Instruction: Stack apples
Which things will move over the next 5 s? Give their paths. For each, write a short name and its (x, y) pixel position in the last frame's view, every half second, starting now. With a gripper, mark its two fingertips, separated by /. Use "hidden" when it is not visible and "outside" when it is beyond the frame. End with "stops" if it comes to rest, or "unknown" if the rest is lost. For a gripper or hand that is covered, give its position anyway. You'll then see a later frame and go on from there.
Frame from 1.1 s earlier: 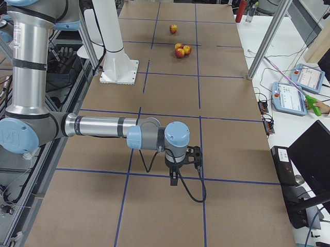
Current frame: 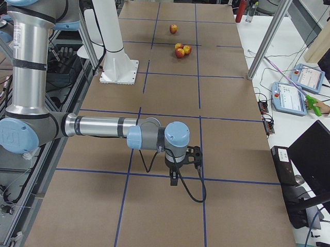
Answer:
red-yellow apple: (173, 29) (173, 29) (173, 29) (173, 29) (173, 29) (173, 29) (174, 29) (180, 31) (185, 33) (184, 37) (183, 41)
right gripper: outside outside outside (176, 25)/(176, 22) (175, 27)/(175, 24) (173, 30)/(174, 26) (173, 32)/(174, 29) (179, 34)/(179, 30) (185, 35)/(185, 32) (184, 39)/(184, 35) (182, 43)/(183, 39)

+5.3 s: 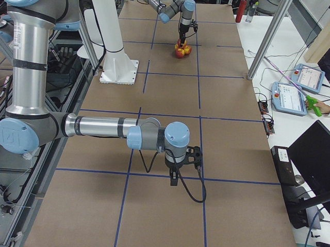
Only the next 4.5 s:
right gripper: (181, 45)/(182, 41) (181, 46)/(182, 42) (182, 47)/(182, 43) (182, 46)/(182, 41) (187, 33)/(187, 28) (193, 14)/(193, 10) outside outside outside outside

